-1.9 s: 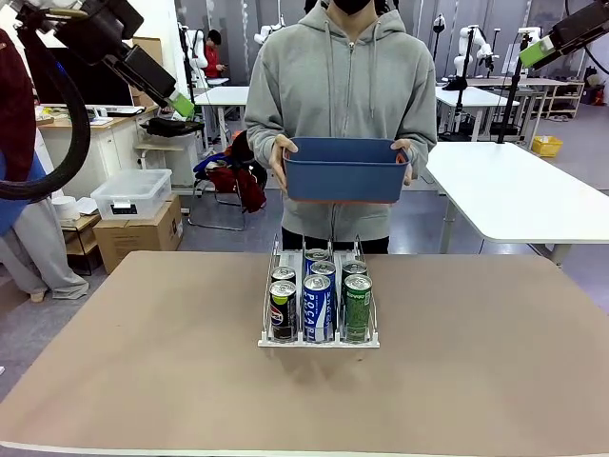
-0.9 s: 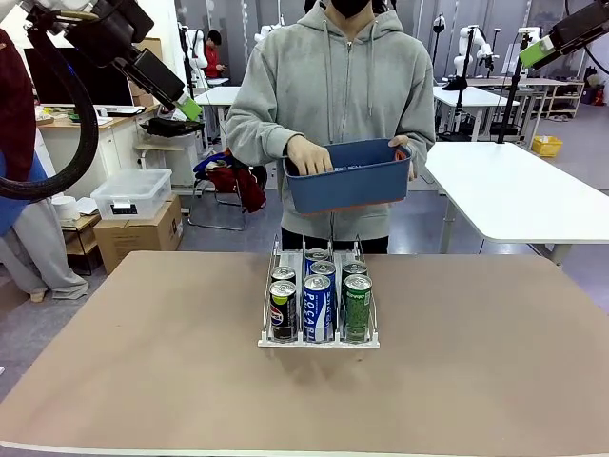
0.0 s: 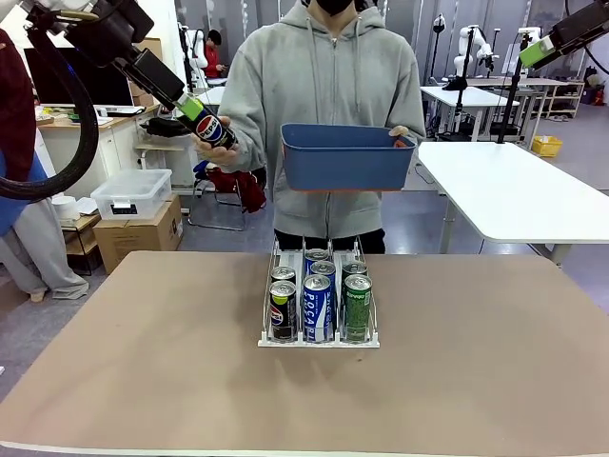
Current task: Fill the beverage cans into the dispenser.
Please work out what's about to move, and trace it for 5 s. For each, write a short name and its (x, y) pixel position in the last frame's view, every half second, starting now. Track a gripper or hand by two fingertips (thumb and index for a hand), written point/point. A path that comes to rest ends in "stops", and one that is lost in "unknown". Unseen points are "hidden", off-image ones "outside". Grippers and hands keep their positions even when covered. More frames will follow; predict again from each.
black Pepsi can: (210, 128) (220, 133) (228, 135) (232, 133) (232, 130) (230, 129) (229, 130) (227, 131) stops
hand on the left: (226, 121)/(204, 144) (240, 130)/(211, 154) (251, 132)/(217, 155) (255, 131)/(220, 152) (253, 127)/(221, 149) (250, 124)/(220, 148) (248, 124)/(218, 148) (246, 124)/(217, 149) stops
hand on the right: (390, 133)/(403, 161) (392, 135)/(409, 163) (392, 142)/(407, 169) stops
robot's left gripper: (195, 118)/(176, 108) (195, 118)/(176, 108) (196, 116)/(176, 105) (211, 118)/(189, 104) (223, 130)/(203, 112) (230, 135)/(210, 118) (233, 133)/(212, 116) (229, 129)/(223, 124) (227, 130)/(222, 125) (226, 130)/(214, 121) (228, 131)/(213, 121)

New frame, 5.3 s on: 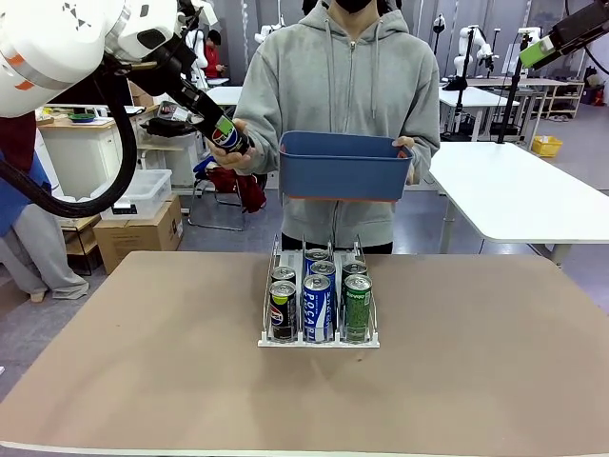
black Pepsi can: (224, 131) (224, 131) (224, 132) (224, 132) (225, 138) (223, 167) (220, 198) (221, 211) (232, 227) (257, 255) (265, 279)
hand on the left: (243, 123)/(215, 149) (242, 124)/(215, 150) (245, 116)/(209, 169) (275, 133)/(276, 176) (285, 133)/(285, 173) (291, 131)/(291, 171) stops
hand on the right: (393, 144)/(407, 171) (392, 142)/(406, 170) (386, 137)/(402, 167) (387, 134)/(402, 165) (395, 132)/(410, 164) (400, 132)/(413, 164) stops
robot's left gripper: (228, 131)/(213, 121) (227, 131)/(213, 121) (228, 131)/(213, 121) (228, 132)/(213, 121) (228, 132)/(214, 122) (234, 160)/(215, 151) (230, 207)/(211, 195) (230, 209)/(211, 197) (244, 229)/(223, 217) (271, 257)/(248, 241) (279, 283)/(257, 266)

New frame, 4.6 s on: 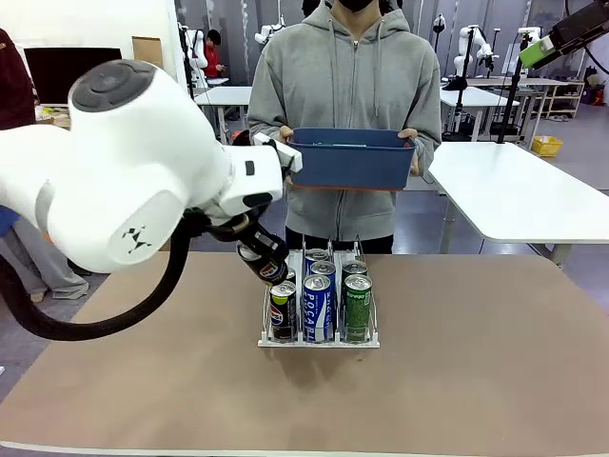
black Pepsi can: (264, 259) (265, 284) (266, 297) (269, 301) (271, 305) (276, 308) (281, 303) (285, 294) (283, 294) (281, 297) (281, 302)
robot's left gripper: (276, 262)/(253, 246) (279, 288)/(257, 271) (278, 300)/(258, 283) (278, 303)/(256, 287) (283, 307)/(262, 292) (287, 311)/(266, 297) (294, 302)/(273, 289) (297, 291)/(276, 281) (298, 293)/(276, 283) (293, 297)/(272, 287) (298, 305)/(267, 291)

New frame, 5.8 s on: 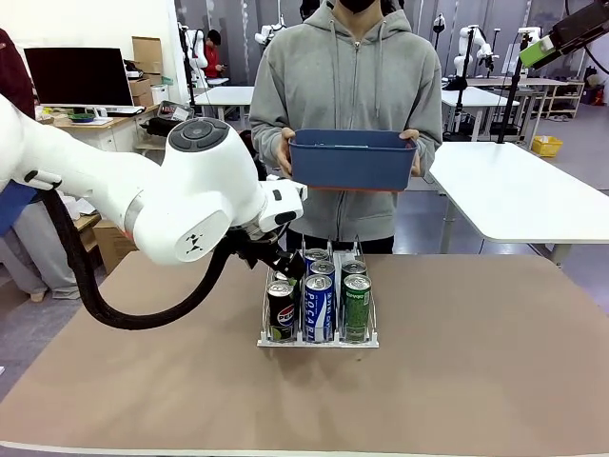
blue plastic bin: (352, 160) (353, 160) (353, 160) (352, 161) (350, 161) (349, 167) (345, 169) (348, 161) (339, 157) (312, 156) (301, 161)
green Chilsung cider can: (342, 157) (342, 157) (342, 157) (341, 157) (340, 156) (342, 158) (347, 148) (359, 110) (387, 80) (458, 63) (456, 90)
hand on the left: (293, 134)/(291, 173) (300, 135)/(293, 173) (302, 135)/(293, 174) (300, 139)/(292, 176) (300, 144)/(292, 178) (298, 148)/(291, 181) (296, 148)/(287, 181) (298, 142)/(290, 176) (289, 140)/(282, 174) (266, 135)/(253, 168) (255, 141)/(242, 174)
hand on the right: (401, 136)/(414, 167) (401, 135)/(415, 167) (402, 134)/(415, 166) (400, 134)/(414, 166) (401, 103)/(400, 100) (355, 147)/(350, 155) (352, 137)/(351, 154) (368, 109)/(352, 121) (390, 88)/(379, 91) (435, 83)/(447, 79) (433, 99)/(448, 110)
robot's left gripper: (292, 283)/(255, 265) (290, 285)/(253, 268) (280, 263)/(244, 247) (240, 196)/(206, 185) (208, 143)/(178, 135) (188, 116)/(159, 108) stops

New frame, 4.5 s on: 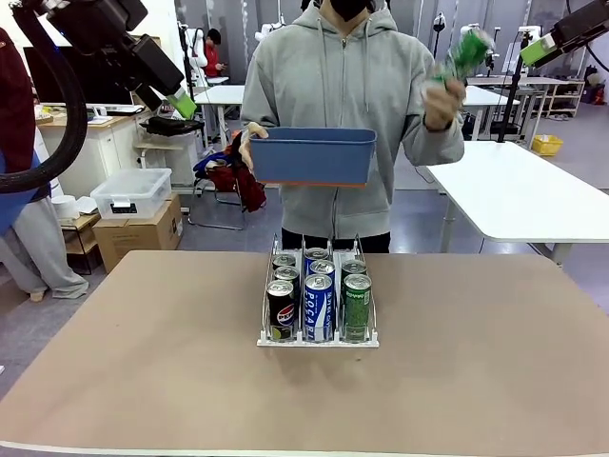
blue plastic bin: (312, 156) (301, 161) (290, 166) (304, 163) (319, 162) stops
green Chilsung cider can: (458, 63) (456, 90) (455, 118) (471, 126) (477, 127) stops
hand on the left: (266, 135)/(253, 168) (255, 141)/(242, 174) (243, 148)/(231, 181) (258, 143)/(245, 175) (271, 142)/(260, 174) stops
hand on the right: (435, 83)/(447, 79) (433, 99)/(448, 110) (431, 116)/(448, 141) (446, 122)/(462, 148) (452, 123)/(468, 149) (450, 120)/(467, 145) stops
robot's right gripper: (532, 65)/(522, 61) (532, 65)/(522, 61) (532, 65)/(522, 61) (532, 66)/(522, 62) (527, 80)/(513, 80) (526, 92)/(505, 93) (518, 104)/(497, 104) (501, 112)/(482, 108) (495, 117)/(476, 111) (481, 120)/(478, 119) (487, 120)/(475, 117)

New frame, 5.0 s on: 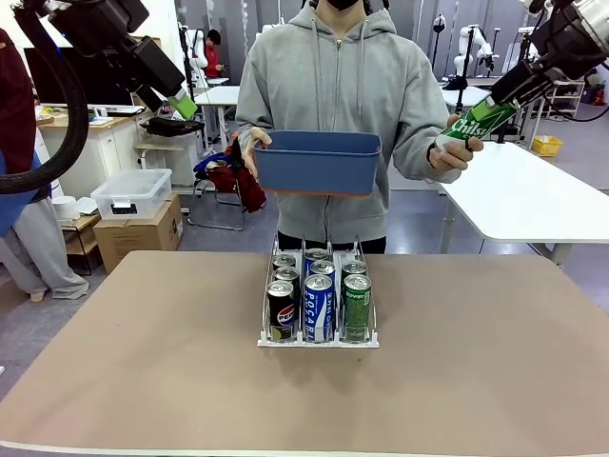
blue plastic bin: (317, 163) (318, 163) (321, 162) (313, 163) (310, 165) (326, 165) (342, 165) (346, 165) stops
green Chilsung cider can: (476, 125) (476, 125) (476, 125) (476, 125) (476, 127) (476, 127) (476, 128) (486, 139) (493, 168) (480, 211) (459, 234)
hand on the left: (270, 142)/(258, 174) (271, 142)/(259, 174) (273, 140)/(261, 172) (266, 141)/(253, 173) (261, 146)/(250, 179) (276, 145)/(266, 179) (292, 145)/(282, 178) (296, 145)/(286, 178) stops
hand on the right: (453, 117)/(470, 143) (453, 116)/(469, 142) (454, 116)/(470, 142) (455, 115)/(475, 146) (461, 103)/(499, 164) (435, 121)/(455, 173) (410, 140)/(412, 183) (405, 144)/(404, 185) stops
robot's right gripper: (487, 120)/(475, 117) (487, 119)/(475, 116) (487, 119)/(476, 117) (487, 120)/(475, 117) (487, 120)/(475, 117) (487, 120)/(475, 117) (487, 120)/(475, 117) (496, 131)/(483, 129) (516, 152)/(501, 152) (489, 205)/(478, 207) (461, 222)/(450, 228)

